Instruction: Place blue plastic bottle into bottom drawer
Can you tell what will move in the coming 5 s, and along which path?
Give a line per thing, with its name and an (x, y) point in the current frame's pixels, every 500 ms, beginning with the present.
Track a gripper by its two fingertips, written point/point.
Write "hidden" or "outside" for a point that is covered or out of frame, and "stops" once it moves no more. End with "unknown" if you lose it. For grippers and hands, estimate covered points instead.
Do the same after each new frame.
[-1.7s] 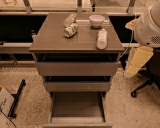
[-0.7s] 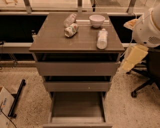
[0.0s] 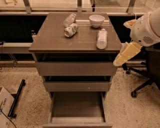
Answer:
blue-labeled plastic bottle: (102, 39) (102, 39) (102, 39) (102, 39) (102, 39) (102, 39) (102, 39) (102, 39) (101, 38) (100, 37) (98, 34)
yellow two-finger gripper: (116, 64)/(124, 24) (115, 62)/(125, 25) (114, 59)/(126, 27) (110, 57)/(125, 29) (105, 55)/(122, 32) (101, 53)/(119, 34) (99, 51)/(116, 35) (96, 49)/(113, 35) (93, 47)/(109, 35) (91, 45)/(104, 35) (93, 43)/(100, 36)

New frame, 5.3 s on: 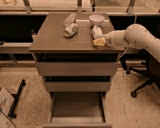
blue-labeled plastic bottle: (98, 35) (99, 34) (100, 34) (99, 36) (96, 38) (94, 39) (94, 39) (94, 39) (94, 39) (94, 39) (96, 41)
yellow two-finger gripper: (94, 42)/(99, 36) (96, 40)/(101, 33) (97, 40)/(102, 32) (97, 42)/(102, 35) (95, 45)/(102, 38) (92, 46)/(102, 37) (88, 48)/(105, 36) (88, 46)/(104, 35) (88, 45)/(100, 36) (91, 44)/(98, 37) (94, 44)/(101, 38)

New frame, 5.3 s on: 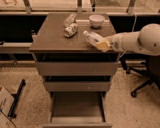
blue-labeled plastic bottle: (97, 41) (94, 52) (90, 69) (90, 88) (90, 96) (87, 98) (84, 102) (81, 104) (79, 105) (79, 105) (79, 106)
yellow two-finger gripper: (96, 45)/(102, 38) (96, 58)/(100, 49) (96, 77)/(99, 64) (95, 93)/(98, 83) (93, 99)/(97, 91) (90, 102)/(94, 93) (86, 105)/(90, 96) (83, 107)/(87, 99) (82, 108)/(86, 100) (81, 108)/(85, 101) (81, 109)/(84, 102)

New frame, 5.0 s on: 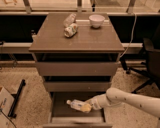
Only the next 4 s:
blue-labeled plastic bottle: (79, 106) (78, 107) (77, 106) (76, 105) (76, 105) (76, 106) (76, 109) stops
yellow two-finger gripper: (81, 109)/(84, 102) (79, 109)/(83, 103) (78, 109)/(82, 102) (77, 108)/(81, 102) (77, 108)/(81, 102) (77, 109)/(81, 103) (78, 111)/(81, 106) (78, 112)/(81, 107) (78, 112)/(82, 107)

